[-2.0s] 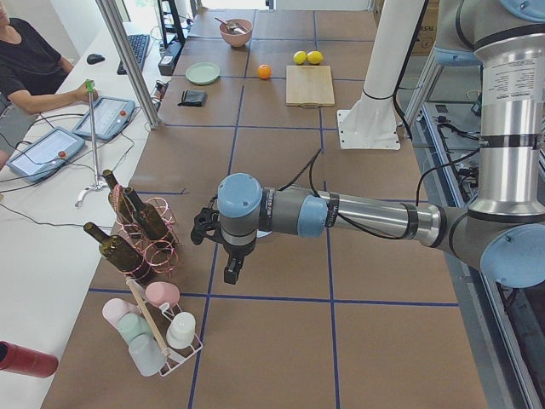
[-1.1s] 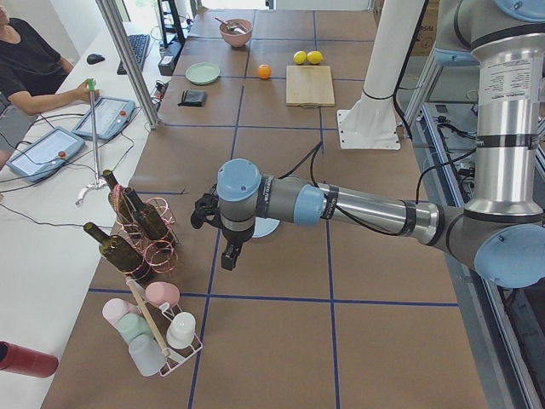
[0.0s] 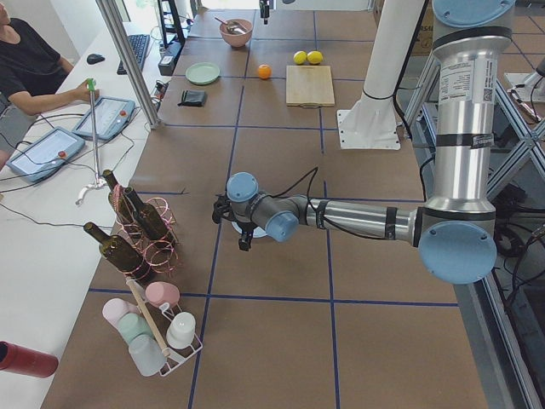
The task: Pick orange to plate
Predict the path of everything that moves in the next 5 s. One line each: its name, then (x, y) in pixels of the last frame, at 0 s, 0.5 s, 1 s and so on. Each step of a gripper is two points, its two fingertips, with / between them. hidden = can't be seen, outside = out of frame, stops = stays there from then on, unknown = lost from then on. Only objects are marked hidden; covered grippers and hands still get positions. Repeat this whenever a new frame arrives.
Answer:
light blue plate: (256, 223) (256, 223) (256, 223) (257, 212) (261, 157) (263, 138) (265, 121) stops
robot's left gripper: (248, 246)/(255, 223) (254, 247)/(260, 227) (257, 245)/(261, 233) (258, 231)/(259, 230) (254, 174)/(254, 174) (262, 128)/(262, 127) (266, 129)/(266, 129) (270, 134)/(269, 134) (271, 138)/(271, 134) (271, 135)/(269, 124) (270, 132)/(268, 121)
robot's right gripper: (265, 23)/(262, 17) (265, 24)/(262, 18) (265, 24)/(262, 18) (265, 24)/(261, 18) (263, 23)/(260, 17) (261, 22)/(258, 16) (260, 22)/(257, 16) (258, 23)/(255, 18) (255, 28)/(253, 22) (254, 38)/(253, 32) (259, 60)/(259, 52)

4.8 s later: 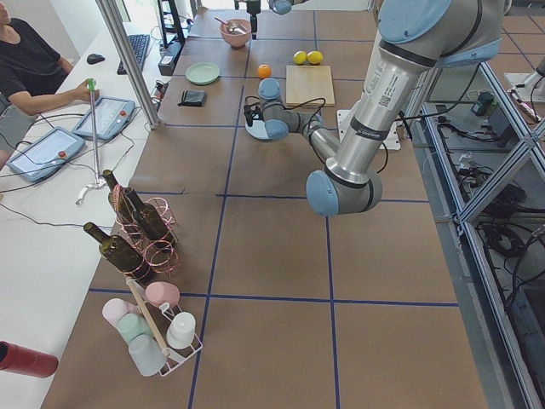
orange: (264, 72) (264, 72) (264, 72) (264, 72) (264, 72) hidden hidden (262, 112) (264, 116) (265, 120) hidden
robot's left gripper: (270, 133)/(268, 122) (270, 132)/(268, 120) (269, 132)/(267, 121) (269, 131)/(267, 120) (270, 129)/(267, 118) (270, 128)/(268, 117) (272, 118)/(270, 106) (272, 115)/(270, 100) (272, 117)/(270, 102) (267, 117)/(266, 101) (256, 138)/(256, 116)
robot's right gripper: (256, 49)/(256, 43) (262, 67)/(263, 58) (264, 72)/(264, 62) (264, 75)/(265, 64) (265, 76)/(266, 66) (265, 76)/(265, 68) (266, 93)/(268, 86) (263, 118)/(266, 110) (264, 123)/(267, 115) (264, 124)/(268, 115) (261, 109)/(265, 101)

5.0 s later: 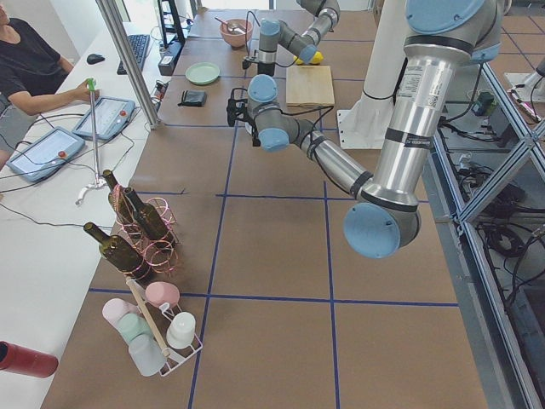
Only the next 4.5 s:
robot's left gripper: (255, 141)/(256, 119) (234, 182)/(242, 159) (201, 243)/(218, 220) (210, 272)/(224, 244) (227, 273)/(237, 243) (224, 267)/(236, 239) (228, 273)/(239, 244) stops
robot's right gripper: (261, 105)/(265, 97) (250, 53)/(253, 48) (252, 11)/(250, 4) outside outside outside stops

